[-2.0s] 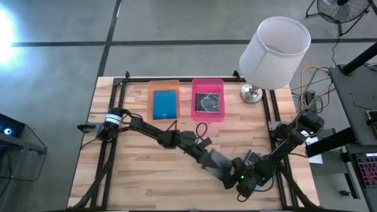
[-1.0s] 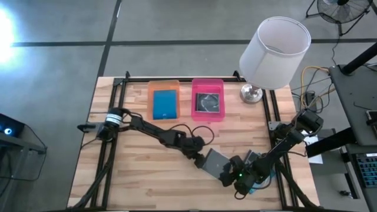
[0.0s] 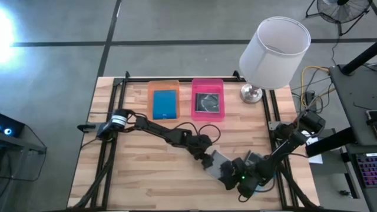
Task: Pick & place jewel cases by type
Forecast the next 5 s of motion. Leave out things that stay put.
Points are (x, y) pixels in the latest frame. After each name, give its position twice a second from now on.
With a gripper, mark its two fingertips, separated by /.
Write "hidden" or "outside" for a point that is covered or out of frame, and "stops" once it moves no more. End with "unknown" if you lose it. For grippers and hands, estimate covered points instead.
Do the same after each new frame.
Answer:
black jewel case: (219, 165) (216, 167) (213, 165) (212, 165) (212, 164) (214, 163) (210, 163) (206, 162) (203, 161) (201, 158) (201, 158)
robot's left gripper: (210, 164)/(214, 168) (221, 167)/(223, 169) (212, 153)/(214, 158) (209, 144)/(212, 149) (202, 150)/(204, 155) (193, 148)/(196, 153) (193, 151)/(196, 155) (197, 152)/(200, 156) (187, 162)/(190, 167) (191, 155)/(194, 159) (191, 142)/(195, 147)
robot's right gripper: (226, 180)/(232, 177) (227, 181)/(233, 178) (225, 183)/(231, 179) (216, 188)/(222, 184) (210, 178)/(217, 175) (210, 169)/(216, 167) (215, 161)/(221, 160) (224, 167)/(231, 165) (210, 162)/(216, 159) (213, 166)/(219, 163) (207, 174)/(213, 170)

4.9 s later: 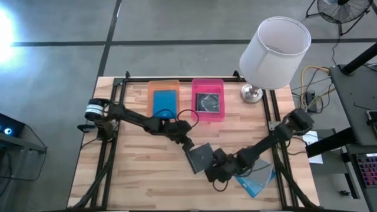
black jewel case: (201, 158) (201, 158) (204, 161) (211, 165) (213, 166) stops
robot's left gripper: (191, 141)/(195, 146) (194, 148)/(197, 151) (196, 153)/(199, 156) (207, 158)/(209, 158) (208, 165)/(210, 166) (212, 170)/(214, 171) (212, 170)/(214, 171) (212, 168)/(213, 170) (210, 175)/(207, 180) (211, 168)/(209, 173) (210, 166)/(210, 170)
robot's right gripper: (208, 172)/(214, 168) (204, 175)/(210, 171) (203, 173)/(209, 169) (207, 178)/(212, 173) (207, 176)/(212, 171) (209, 178)/(215, 173) (211, 180)/(217, 175) stops

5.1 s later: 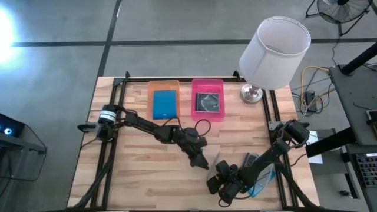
black jewel case: (214, 168) (214, 168) (214, 168) (214, 168) (214, 168) (214, 168) (214, 168) (216, 167) (213, 160) (210, 140) (210, 113)
robot's left gripper: (209, 165)/(209, 169) (210, 161)/(211, 166) (206, 160)/(209, 164) (204, 158)/(208, 164) (210, 157)/(215, 162) (208, 165)/(212, 170) (208, 170)/(213, 175) (206, 166)/(210, 171) (205, 167)/(205, 167) (201, 143)/(201, 143) (198, 100)/(198, 100)
robot's right gripper: (211, 181)/(217, 177) (211, 180)/(217, 176) (211, 180)/(217, 176) (210, 180)/(217, 176) (211, 181)/(217, 177) (211, 181)/(217, 177) (211, 181)/(217, 177) (212, 182)/(217, 178) (217, 187)/(223, 183) (221, 186)/(227, 183) (209, 169)/(216, 166)

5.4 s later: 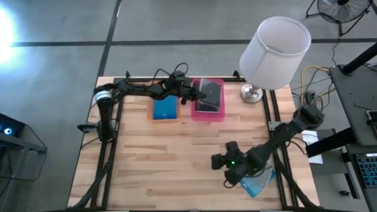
black jewel case: (210, 92) (207, 97) (202, 105) (199, 109) stops
black jewel case: (257, 170) (257, 170) (257, 170) (257, 170) (257, 170) (257, 170) (249, 166) (238, 159) (227, 153) (211, 145) (198, 139)
blue disc case: (255, 179) (255, 179) (255, 179) (255, 179) (255, 179) (255, 179) (247, 174) (235, 166) (223, 158) (207, 148) (195, 140)
pink plastic bin: (208, 100) (208, 100) (202, 103) stops
black jewel case: (207, 102) (207, 102) (202, 106) stops
robot's left gripper: (205, 96)/(205, 96) (205, 99)/(207, 98) (193, 113)/(197, 113) (201, 106)/(201, 108) (192, 143)/(194, 148) (201, 154)/(203, 157) (204, 157)/(206, 160) (205, 153)/(207, 157) (204, 151)/(206, 155) (197, 147)/(200, 151) (177, 142)/(182, 145)
robot's right gripper: (211, 157)/(218, 157) (212, 156)/(218, 156) (211, 158)/(218, 157) (223, 163)/(230, 158) (263, 188)/(271, 183) (260, 186)/(268, 184) (270, 191)/(276, 184) (274, 194)/(278, 187) (250, 186)/(252, 179) (243, 168)/(249, 162) (213, 154)/(217, 155)

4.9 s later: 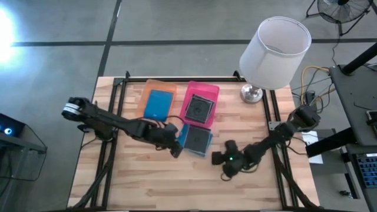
black jewel case: (197, 139) (202, 138) (206, 138) (203, 141) (210, 145) (213, 145) (211, 146) (203, 102) (202, 98) stops
blue disc case: (194, 140) (198, 140) (201, 140) (200, 146) stops
robot's left gripper: (177, 144)/(182, 148) (179, 140)/(183, 143) (193, 139)/(198, 142) (195, 150)/(198, 154) (197, 149)/(201, 152) (202, 151)/(205, 155) (192, 150)/(195, 155) (173, 132)/(176, 135) (168, 129)/(171, 132) (170, 130)/(173, 133) (177, 153)/(180, 156)
robot's right gripper: (214, 159)/(219, 158) (208, 149)/(212, 151) (206, 144)/(210, 146) (211, 144)/(214, 146) (212, 157)/(213, 157) (207, 151)/(210, 151) (209, 152)/(209, 152) (200, 110)/(200, 110) (197, 99)/(201, 101) (190, 125)/(199, 125) (214, 148)/(224, 146)

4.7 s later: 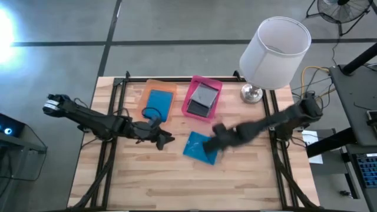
blue disc case: (201, 148) (201, 148) (201, 152) (203, 156) (208, 162) (213, 168) (213, 169) (206, 161) (199, 154) (199, 152) (199, 151)
robot's left gripper: (171, 134)/(174, 137) (180, 166)/(182, 170) (190, 166)/(193, 169) (193, 164)/(197, 167) (189, 169)/(192, 173) (186, 166)/(190, 170) (201, 168)/(203, 172) (199, 175)/(201, 180) (192, 175)/(194, 179) (193, 175)/(196, 180) (197, 168)/(199, 172)
robot's right gripper: (204, 143)/(214, 140) (213, 138)/(222, 134) (209, 143)/(216, 140) (209, 161)/(215, 157) (191, 166)/(192, 160) (208, 155)/(215, 149) (221, 189)/(229, 188) (212, 182)/(220, 182) (205, 164)/(211, 162) (201, 162)/(208, 159) (211, 153)/(218, 151)

